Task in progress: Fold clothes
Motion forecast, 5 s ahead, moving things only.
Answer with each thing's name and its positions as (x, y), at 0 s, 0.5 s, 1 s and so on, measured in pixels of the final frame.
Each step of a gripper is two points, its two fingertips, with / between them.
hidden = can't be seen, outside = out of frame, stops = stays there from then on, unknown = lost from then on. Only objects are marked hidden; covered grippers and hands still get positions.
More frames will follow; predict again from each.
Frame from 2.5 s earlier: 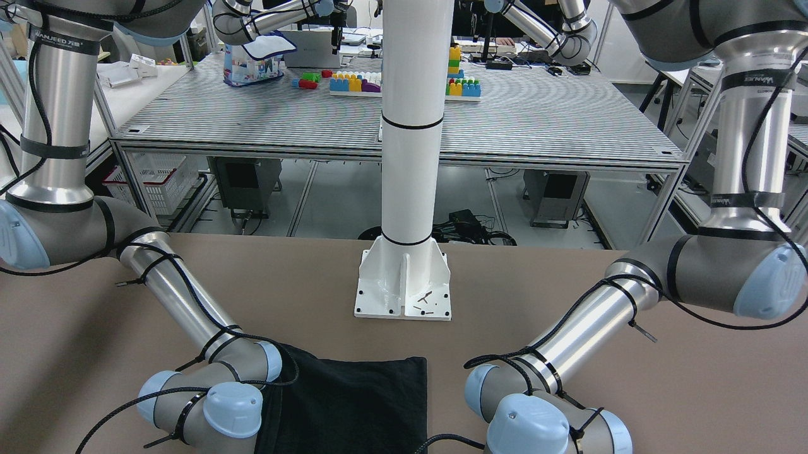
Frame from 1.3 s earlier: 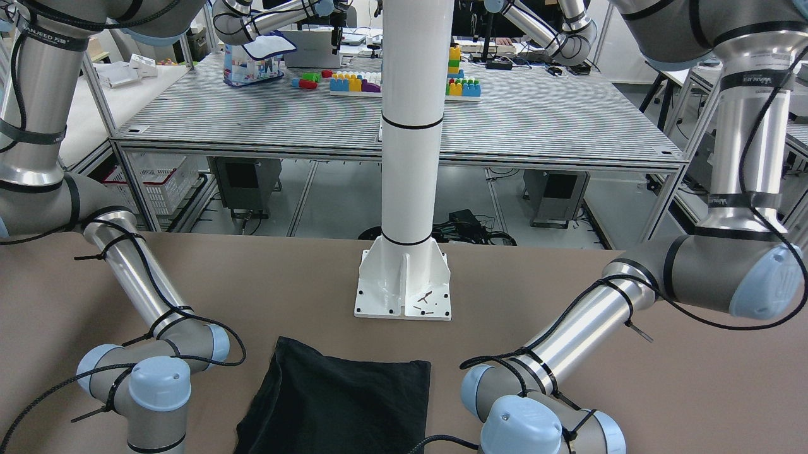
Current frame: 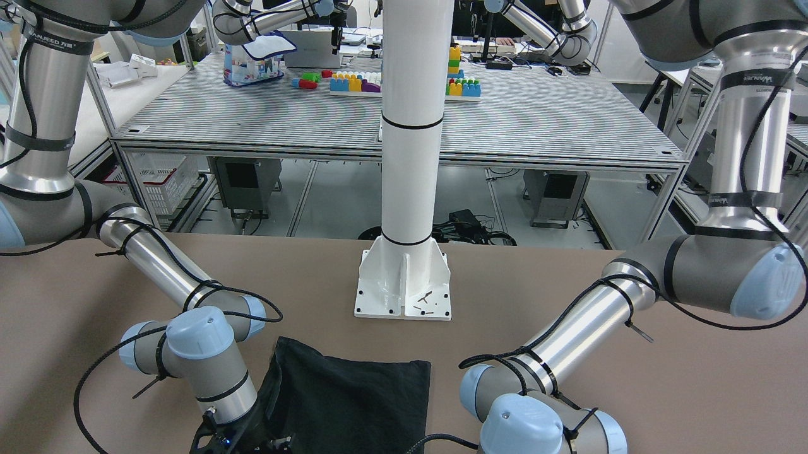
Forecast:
left gripper: outside outside (244, 453)/(275, 446) (254, 435)/(285, 427) (265, 413)/(296, 405) (267, 402)/(298, 395) (264, 394)/(295, 390) (266, 379)/(297, 376) (271, 367)/(301, 363) (278, 357)/(309, 352) (290, 358)/(319, 355)

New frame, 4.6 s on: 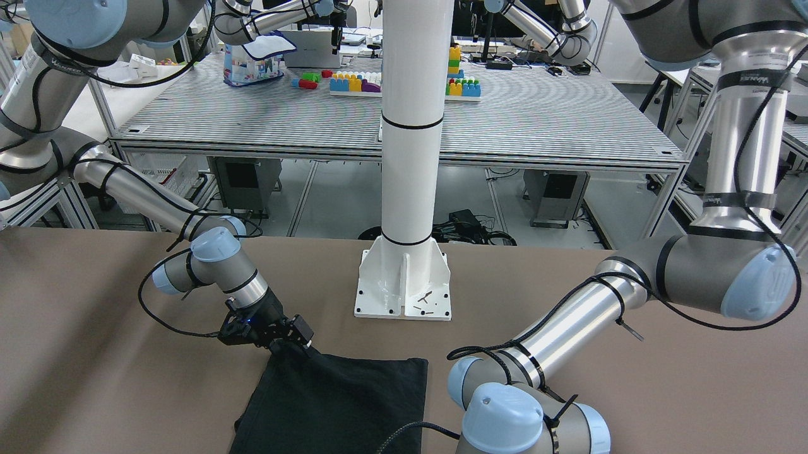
left gripper: (280, 354)/(311, 349) (294, 359)/(323, 357) (307, 364)/(333, 365) (317, 368)/(328, 367) (322, 371)/(328, 369) stops

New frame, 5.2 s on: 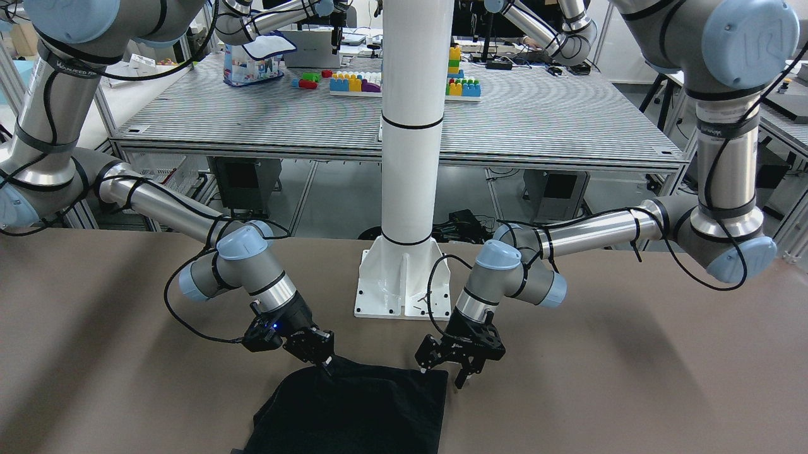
black garment: (350, 415) (350, 415) (350, 415) (350, 413) (356, 399) (354, 388) (348, 385) (333, 404) (320, 417) (313, 423) (306, 429)
left gripper: (327, 372)/(333, 370) (327, 372)/(333, 370) (327, 372)/(333, 370) (328, 368)/(335, 365) (338, 337)/(344, 333) (339, 310)/(345, 306) (333, 303)/(340, 299) (312, 343)/(319, 339) (295, 377)/(302, 374) (283, 404)/(291, 401) (271, 431)/(280, 428)
right gripper: (422, 372)/(458, 387) (425, 372)/(451, 382) (428, 371)/(443, 377) (431, 368)/(437, 370) (432, 346)/(438, 350) (433, 329)/(440, 333) (426, 332)/(432, 336) (396, 387)/(403, 391) (375, 424)/(384, 429) (370, 434)/(380, 438) (364, 444)/(376, 448)

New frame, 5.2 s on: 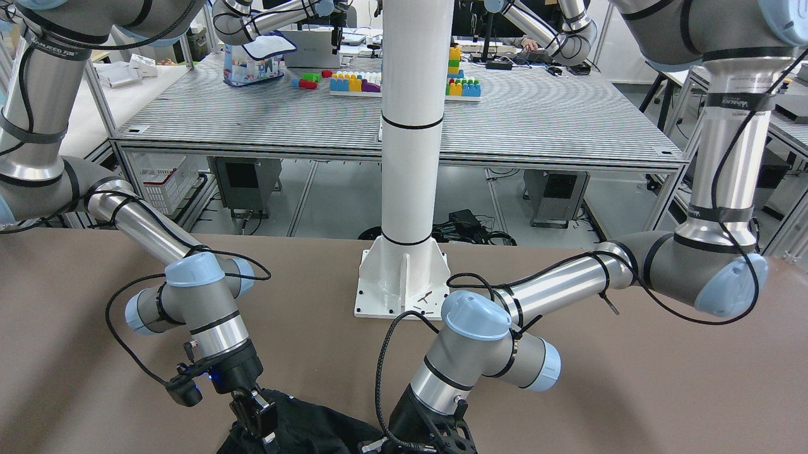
left gripper: (265, 444)/(275, 440) (267, 446)/(278, 438) (272, 442)/(288, 436) (278, 433)/(302, 436) outside outside outside outside outside outside outside

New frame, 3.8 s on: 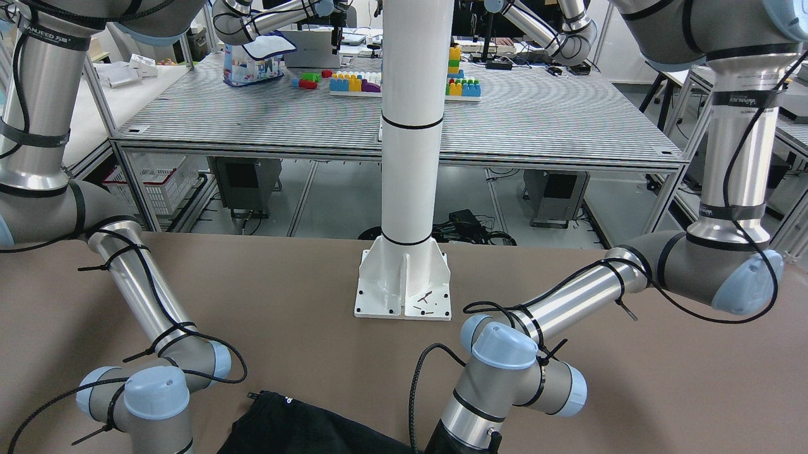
black garment: (304, 431) (304, 431) (304, 431) (304, 431) (304, 431) (304, 431) (304, 431) (304, 431) (304, 431) (288, 432) (271, 433)

